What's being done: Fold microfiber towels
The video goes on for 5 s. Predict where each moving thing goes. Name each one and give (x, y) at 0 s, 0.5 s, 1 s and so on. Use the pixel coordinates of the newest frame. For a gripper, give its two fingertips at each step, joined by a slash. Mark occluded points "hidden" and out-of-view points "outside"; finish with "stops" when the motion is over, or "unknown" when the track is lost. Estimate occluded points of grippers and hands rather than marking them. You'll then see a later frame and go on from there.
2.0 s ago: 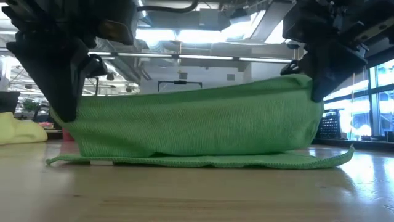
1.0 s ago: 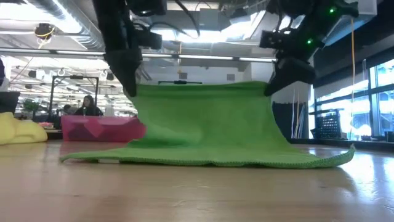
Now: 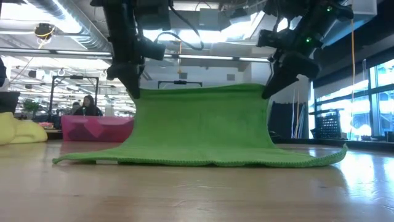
green microfiber towel: (201, 133) (205, 130) (202, 128) (198, 138) (196, 144) (195, 144) (194, 143) (193, 142) (193, 143) (188, 141) (187, 140)
robot's left gripper: (137, 98)/(137, 98) (126, 98)/(126, 98) (96, 111)/(95, 111) (93, 128)/(93, 128) (95, 127)/(95, 127) (96, 127)/(96, 127) (91, 128)/(91, 128) (88, 128)/(88, 128) (94, 126)/(94, 126) (85, 122)/(85, 122) (92, 106)/(92, 106)
robot's right gripper: (263, 99)/(263, 99) (291, 111)/(290, 111) (303, 108)/(302, 108) (314, 115)/(310, 116) (316, 114)/(310, 117) (343, 105)/(330, 108) (347, 155)/(328, 151) (323, 137)/(293, 132) (256, 106)/(242, 108) (159, 98)/(166, 102) (128, 103)/(143, 103)

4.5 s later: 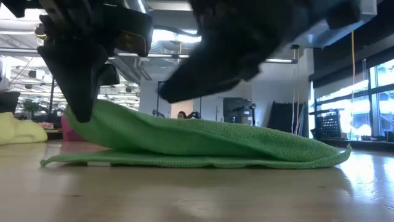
robot's left gripper: (85, 122)/(85, 122) (92, 106)/(92, 106) (95, 105)/(95, 105) (94, 105)/(94, 105) (92, 106)/(92, 106) (93, 107)/(93, 107) (93, 106)/(93, 106) (94, 106)/(94, 106) (94, 106)/(94, 106) (94, 105)/(94, 105) (98, 106)/(98, 106)
robot's right gripper: (159, 98)/(166, 102) (128, 103)/(143, 103) (128, 101)/(142, 102) (131, 104)/(144, 103) (154, 116)/(160, 113) (187, 118)/(191, 115) (197, 127)/(203, 125) (192, 132)/(199, 129) (209, 133)/(216, 126) (254, 120)/(257, 113) (293, 112)/(292, 107)

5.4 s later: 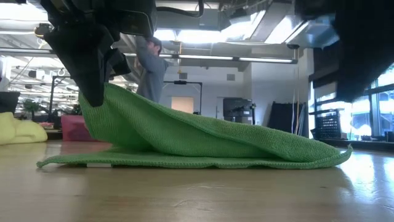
robot's right gripper: (340, 105)/(345, 105) (365, 72)/(377, 86) (349, 125)/(363, 141) (336, 139)/(363, 164) (312, 139)/(339, 167) (303, 121)/(328, 153) (298, 114)/(316, 141) (303, 108)/(317, 133) (299, 96)/(313, 122) (325, 131)/(340, 152) (322, 132)/(338, 152)

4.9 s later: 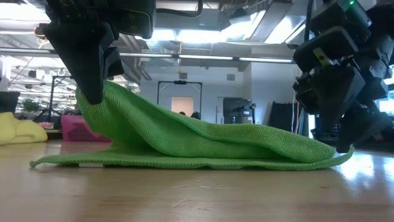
robot's left gripper: (96, 103)/(96, 103) (97, 103)/(97, 103) (97, 103)/(97, 103) (97, 103)/(97, 103) (98, 103)/(98, 103) (98, 103)/(98, 103) (99, 103)/(99, 103) (99, 103)/(99, 103) (99, 103)/(99, 103) (105, 101)/(105, 101) (103, 101)/(103, 101)
robot's right gripper: (324, 134)/(341, 154) (329, 136)/(347, 156) (318, 136)/(336, 156) (294, 114)/(311, 137) (270, 97)/(285, 120) (276, 117)/(293, 138) (327, 126)/(352, 151) (326, 135)/(349, 158) (315, 127)/(336, 151) (304, 126)/(326, 153) (309, 120)/(331, 148)

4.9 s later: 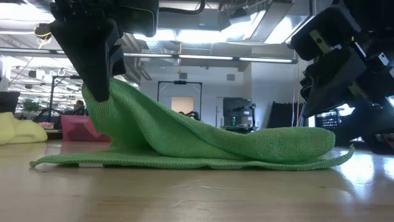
green microfiber towel: (185, 138) (185, 137) (188, 136) (195, 135) (198, 133) (191, 139) (199, 134) (205, 132) (209, 127) (210, 127) (208, 130)
robot's left gripper: (103, 101)/(103, 101) (103, 101)/(103, 101) (92, 100)/(92, 100) (58, 107)/(58, 107) (61, 103)/(61, 103) (67, 116)/(67, 116) (134, 73)/(134, 73) (142, 86)/(142, 86) (127, 84)/(127, 84) (95, 105)/(95, 105) (83, 117)/(83, 117)
robot's right gripper: (307, 120)/(327, 148) (313, 122)/(327, 141) (314, 96)/(316, 100) (351, 90)/(352, 92) (386, 132)/(387, 134) (293, 92)/(293, 93) (260, 61)/(260, 62) (279, 88)/(279, 89) (307, 62)/(308, 64) (327, 75)/(328, 77) (358, 97)/(360, 100)

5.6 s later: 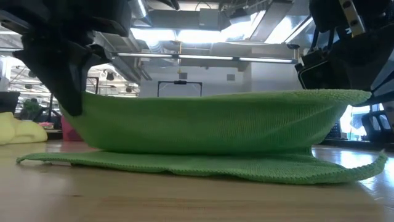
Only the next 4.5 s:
green microfiber towel: (206, 134) (206, 139) (192, 148) (190, 155) (191, 160) stops
robot's left gripper: (77, 115)/(77, 115) (75, 118)/(75, 118) (54, 120)/(54, 120) (44, 118)/(38, 118) outside (73, 101)/(60, 99) (126, 89)/(124, 83) (138, 84)/(138, 76) (136, 90)/(134, 82) (128, 118)/(125, 109)
robot's right gripper: (366, 96)/(367, 100) (366, 95)/(368, 100) (359, 68)/(373, 102) (343, 72)/(353, 106) (363, 65)/(373, 102) (304, 81)/(309, 109) (254, 41)/(251, 64) (267, 76)/(262, 86) (252, 69)/(249, 81) (237, 70)/(237, 81)

